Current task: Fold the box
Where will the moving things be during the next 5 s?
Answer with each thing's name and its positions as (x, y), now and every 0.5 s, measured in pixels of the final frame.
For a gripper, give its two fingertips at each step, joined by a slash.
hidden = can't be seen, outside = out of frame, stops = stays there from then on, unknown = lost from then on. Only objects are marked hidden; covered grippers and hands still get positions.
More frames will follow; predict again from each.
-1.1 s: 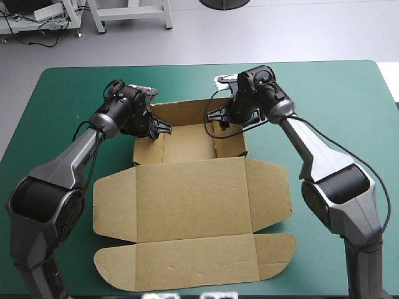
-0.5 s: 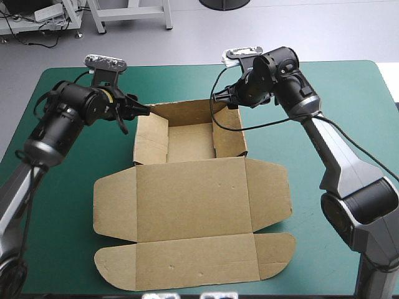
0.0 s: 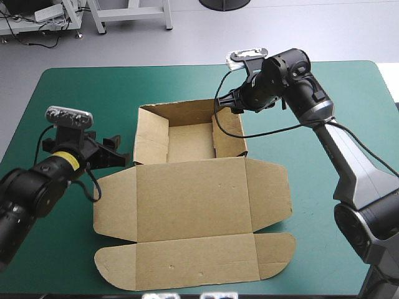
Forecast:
brown cardboard box: (193, 195) (193, 195) (193, 195) (196, 194) (225, 180) (298, 154) (333, 154) (338, 159) stops
left gripper: (93, 133)/(118, 136) (79, 156)/(105, 160) (76, 159)/(102, 164) (76, 159)/(101, 164) (79, 161)/(97, 164) (80, 161)/(95, 163) (80, 160)/(94, 163) (79, 159)/(94, 163) (80, 160)/(94, 163) (82, 163)/(95, 166) (89, 176)/(98, 178)
right gripper: (234, 113)/(255, 110) (236, 121)/(257, 118) (229, 134)/(250, 131) (240, 134)/(245, 134) (265, 125)/(270, 125) (358, 111)/(363, 111) (398, 115)/(398, 116) outside outside (319, 116)/(340, 118) (291, 158)/(305, 156)

